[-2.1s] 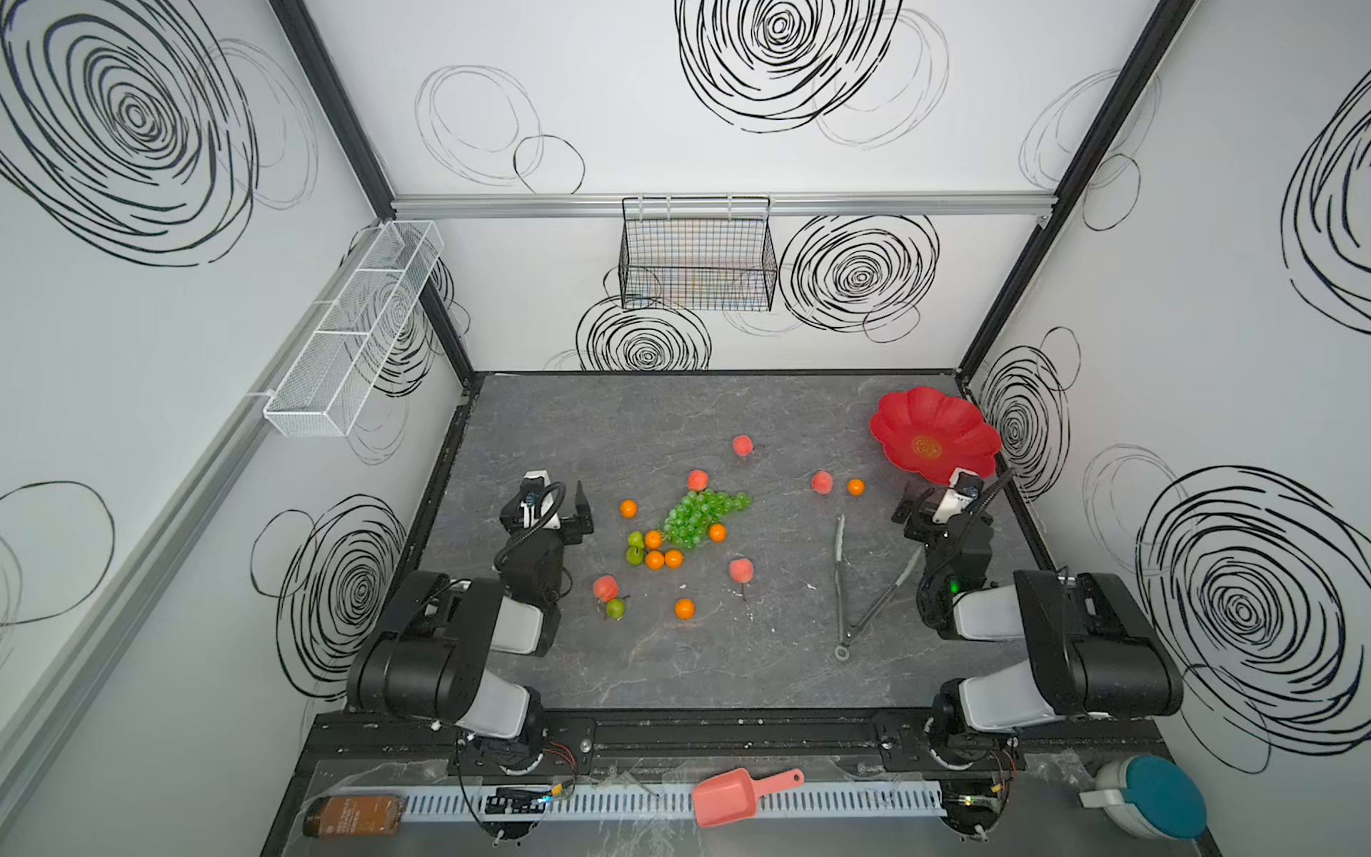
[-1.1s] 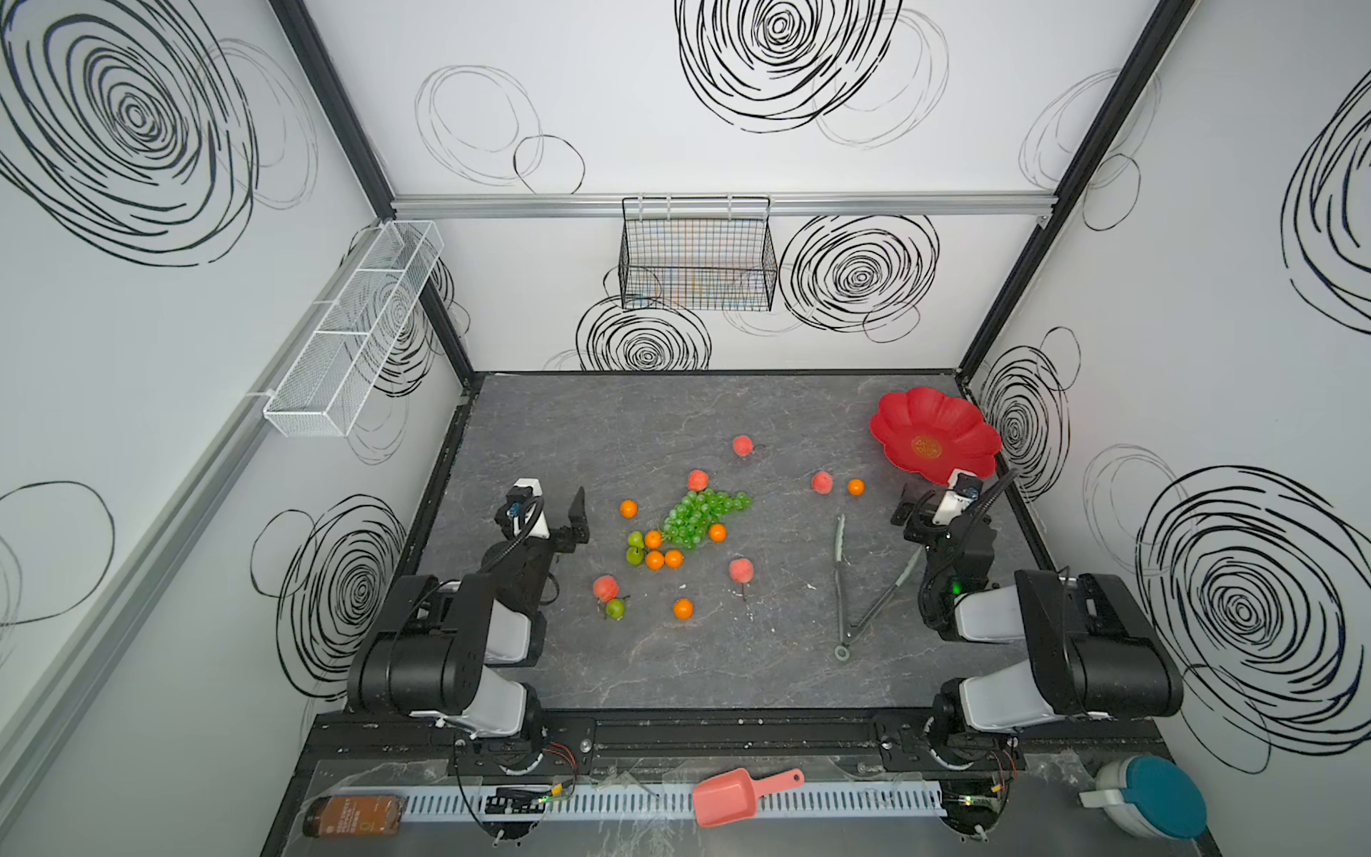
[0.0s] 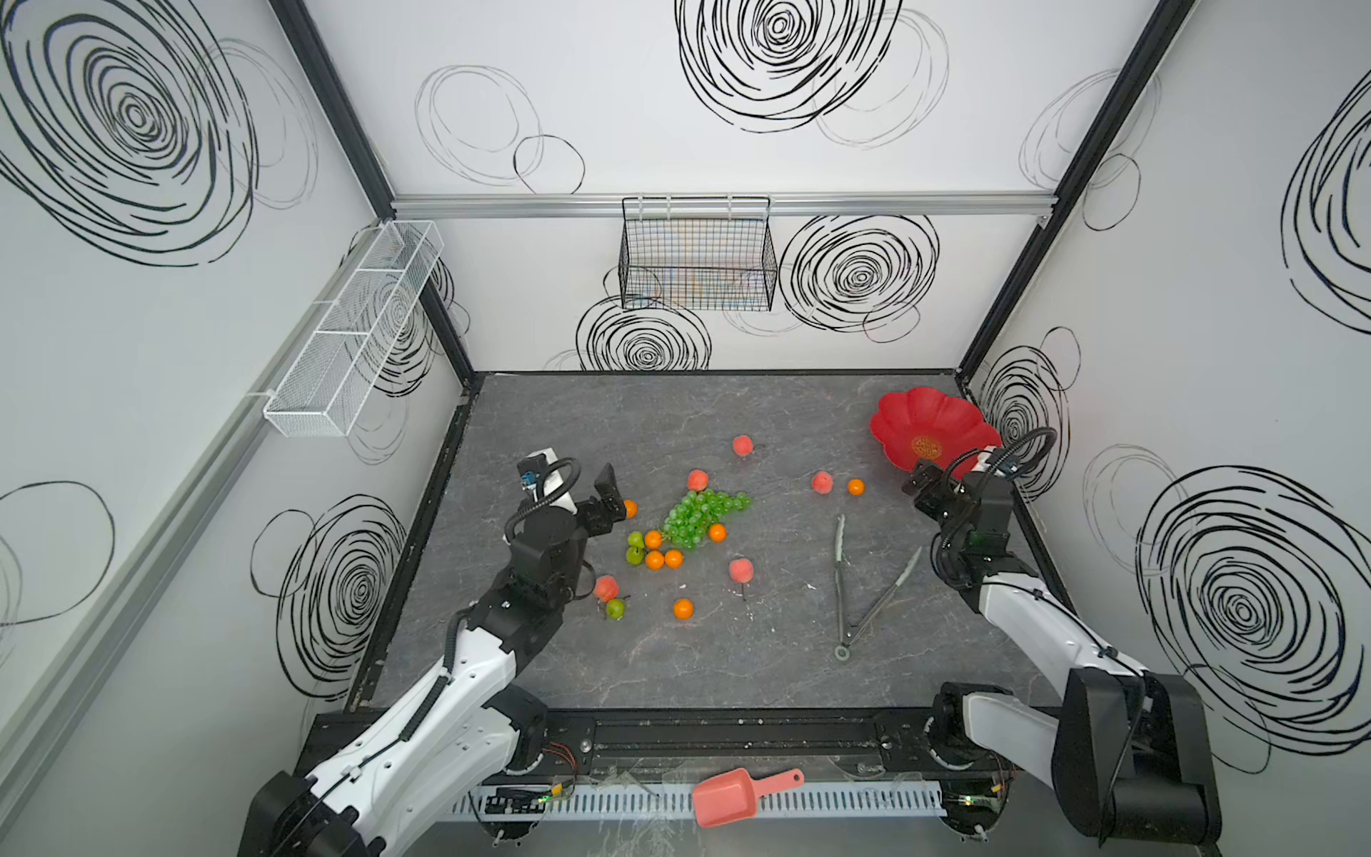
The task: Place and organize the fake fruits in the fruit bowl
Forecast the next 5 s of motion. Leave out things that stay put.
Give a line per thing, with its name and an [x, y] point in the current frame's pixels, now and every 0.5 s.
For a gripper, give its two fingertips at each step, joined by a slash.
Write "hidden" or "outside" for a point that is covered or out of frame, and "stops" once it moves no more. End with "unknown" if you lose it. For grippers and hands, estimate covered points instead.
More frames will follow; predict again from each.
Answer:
red flower-shaped bowl: [934, 433] [934, 433] [935, 433] [938, 435] [938, 435] [930, 432] [892, 418] [821, 408] [791, 418] [767, 429] [763, 434]
pink peach: [743, 446] [743, 446] [743, 446] [743, 446] [743, 446] [743, 446] [743, 446] [743, 446] [736, 451] [724, 462] [713, 476]
left gripper: [570, 469]/[611, 463] [619, 486]/[647, 491] [703, 455]/[729, 468] [726, 421]/[759, 436] [699, 410]/[733, 423] [690, 410]/[724, 423] [670, 402]/[704, 415] [658, 397]/[691, 410] [642, 429]/[675, 442] [628, 458]/[662, 471] [637, 470]/[667, 483]
right gripper: [917, 461]/[921, 480] [898, 443]/[893, 465] [866, 441]/[871, 458] [876, 449]/[882, 465] [874, 452]/[878, 465] [869, 450]/[874, 463] [842, 445]/[846, 458] [798, 452]/[804, 467] [793, 472]/[801, 484] [789, 491]/[798, 502] [790, 496]/[799, 507]

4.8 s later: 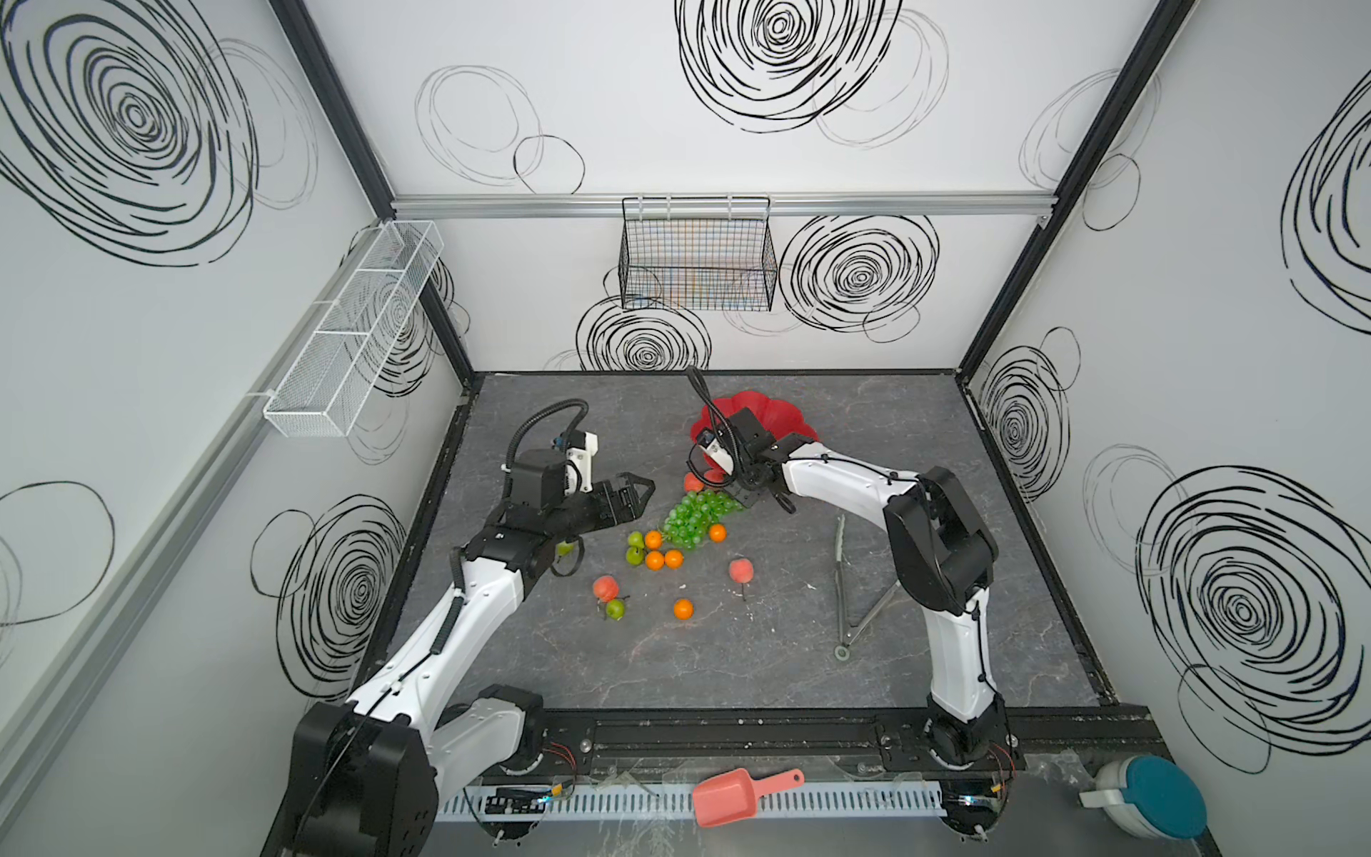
left gripper: [623, 471]/[655, 484] [658, 467]/[685, 482] [655, 467]/[683, 482] [637, 490]/[662, 503] [602, 499]/[629, 511] [559, 496]/[594, 506] [546, 497]/[584, 506] stops
right gripper: [784, 501]/[793, 512] [799, 488]/[808, 499] [795, 488]/[810, 506] [761, 503]/[778, 518] [718, 520]/[736, 534] [672, 527]/[693, 541] [661, 535]/[683, 551] [665, 536]/[685, 555] [671, 534]/[685, 555] stops

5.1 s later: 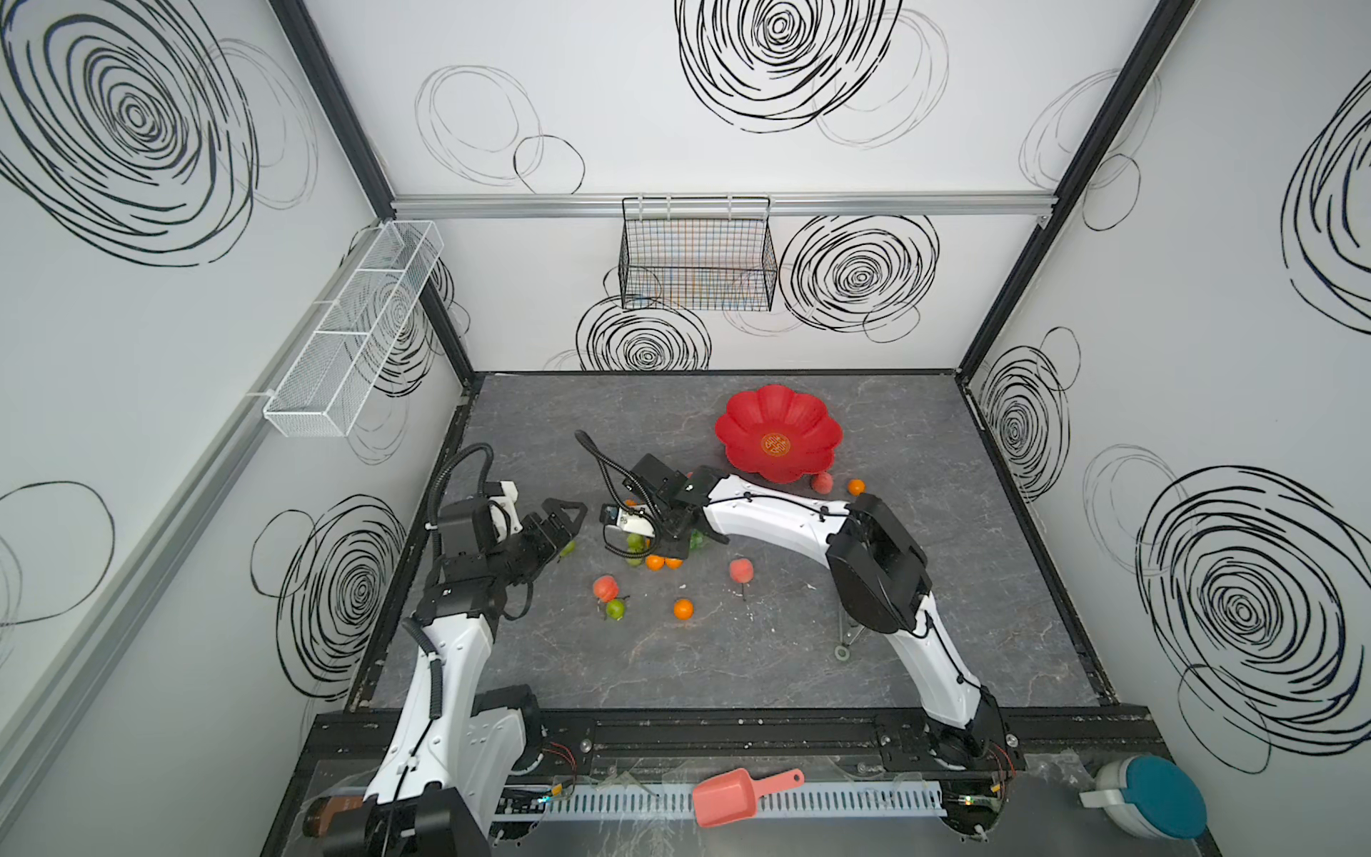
green grape bunch: [700, 518] [703, 508] [713, 489] [724, 471] [756, 434] [778, 422] [769, 431] [793, 439] stops
left gripper: [548, 499]/[587, 508] [572, 497]/[606, 506] [603, 481]/[637, 490] [634, 466]/[669, 474] [665, 432]/[698, 443] [699, 406]/[726, 419] [713, 411]/[735, 426] [743, 435]/[763, 452] [754, 450]/[769, 469] [735, 441]/[745, 456] [748, 454]/[765, 469]
right gripper: [677, 533]/[685, 551] [692, 510]/[700, 523] [708, 474]/[717, 488] [725, 438]/[734, 453] [758, 396]/[764, 411] [780, 381]/[787, 396] [773, 392]/[782, 407] [803, 403]/[810, 416] [816, 407]/[820, 422] [825, 396]/[831, 418] [845, 426]/[850, 450]

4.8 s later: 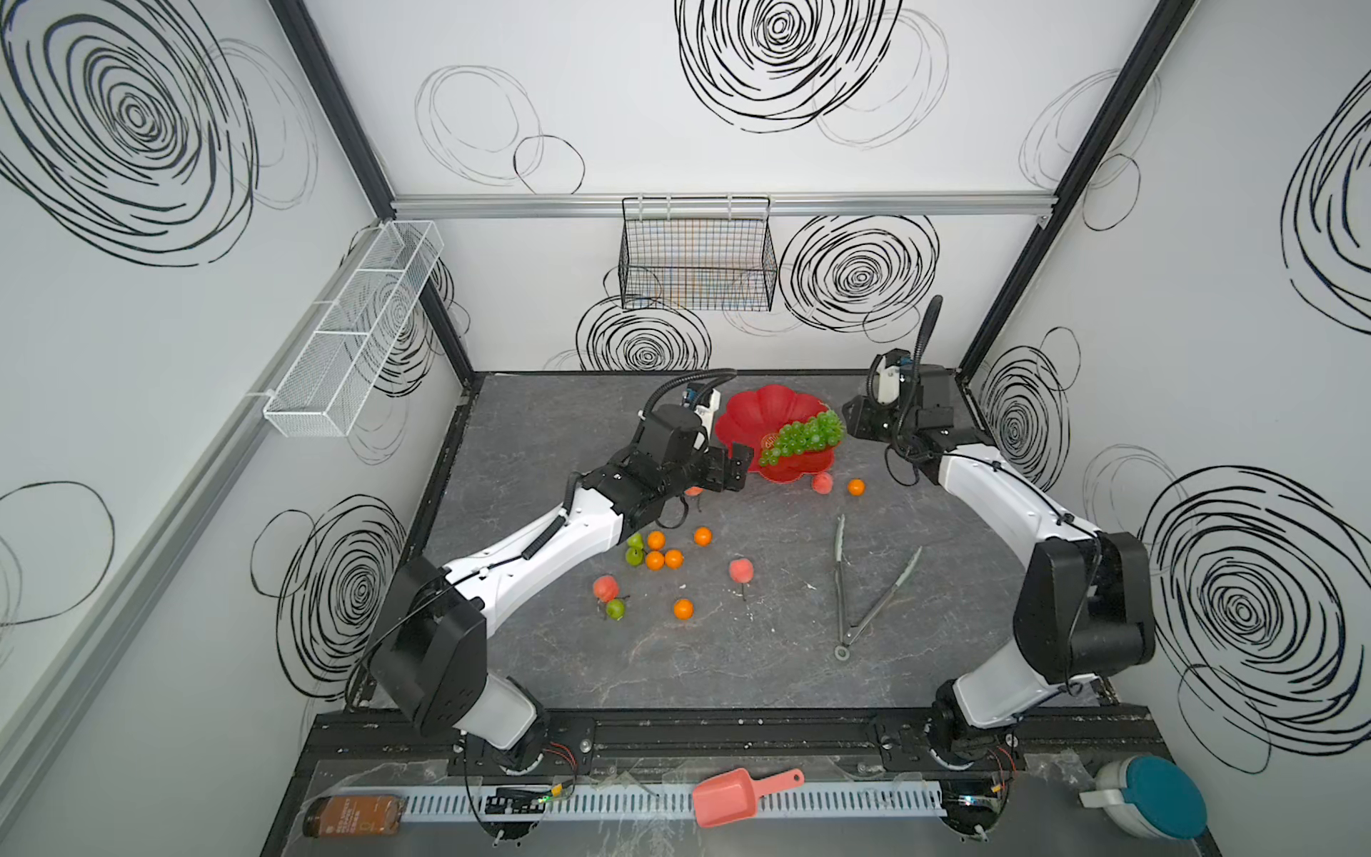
left gripper: [739, 443]/[752, 458] [762, 470]/[786, 485] [767, 471]/[793, 488] [760, 461]/[786, 478] [757, 459]/[783, 476] [754, 457]/[780, 474] [752, 455]/[778, 472] [752, 446]/[779, 461] [737, 421]/[764, 436] [726, 412]/[756, 428] [717, 414]/[749, 431]
right gripper: [844, 407]/[848, 431] [848, 453]/[852, 479] [833, 478]/[835, 503] [816, 471]/[818, 495] [811, 470]/[817, 490] [810, 470]/[815, 488] [810, 471]/[814, 488] [822, 452]/[824, 470] [796, 443]/[798, 461] [785, 440]/[788, 460] [783, 442]/[787, 462]

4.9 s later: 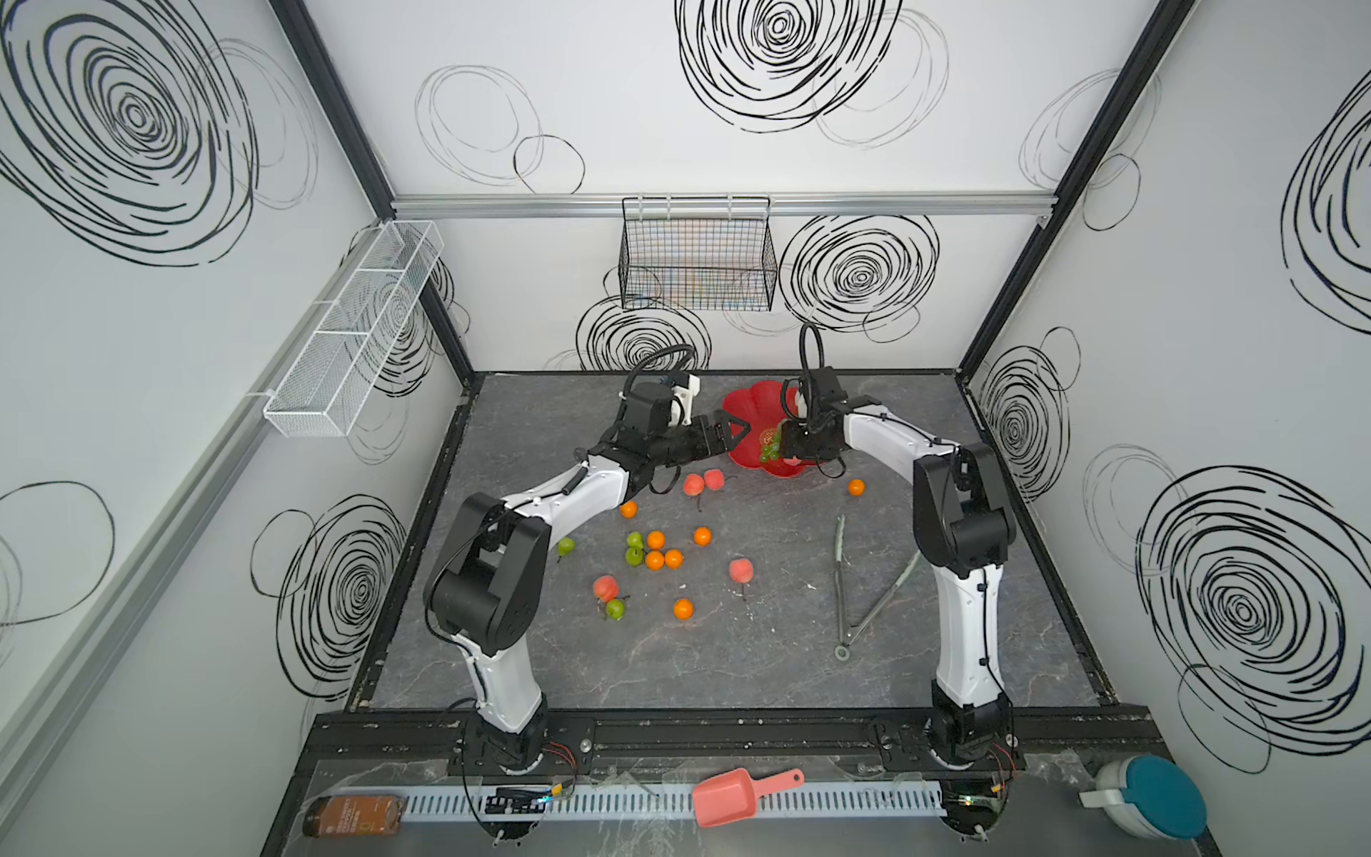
left gripper: [720, 409]/[752, 426] [706, 435]/[737, 449] [681, 480]/[711, 492] [653, 527]/[681, 537] [645, 538]/[673, 549] [645, 539]/[674, 550] [645, 540]/[675, 551] [652, 538]/[682, 551] [688, 512]/[716, 525] [727, 466]/[755, 482] [747, 439]/[775, 456]
right gripper: [782, 439]/[786, 458] [789, 451]/[793, 475] [772, 485]/[781, 511] [730, 533]/[742, 558] [718, 551]/[729, 576] [723, 559]/[735, 582] [726, 566]/[739, 587] [733, 555]/[744, 575] [786, 506]/[795, 526] [813, 457]/[818, 476] [806, 444]/[810, 462]

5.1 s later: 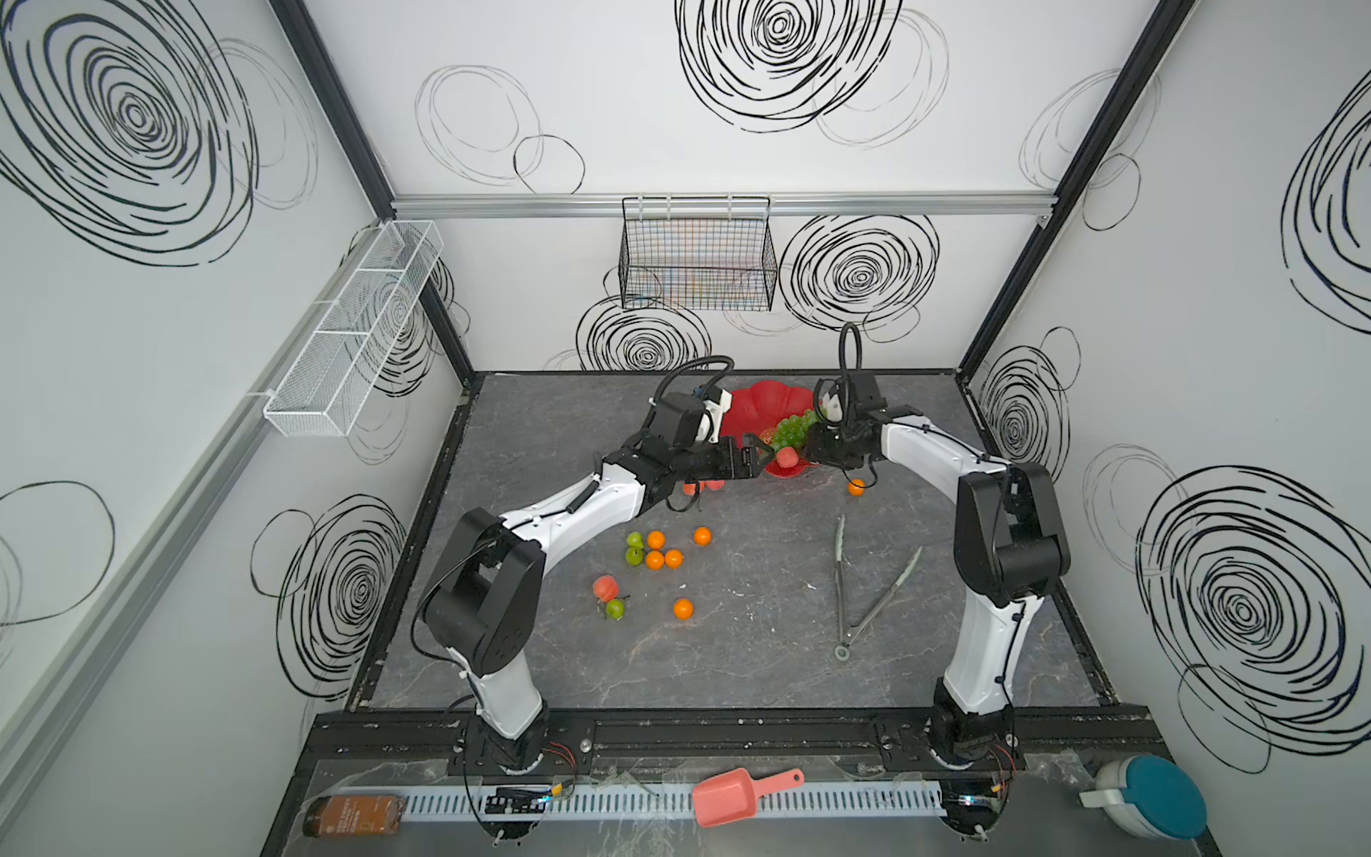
left gripper: [750, 435]/[778, 452] [748, 433]/[778, 448] [734, 435]/[763, 452] [695, 452]/[723, 467] [628, 472]/[660, 482] [601, 467]/[636, 476] stops
right gripper: [803, 443]/[808, 461] [797, 439]/[803, 461] [805, 428]/[810, 451] [781, 442]/[787, 465] [715, 473]/[724, 497] [681, 476]/[692, 500] stops

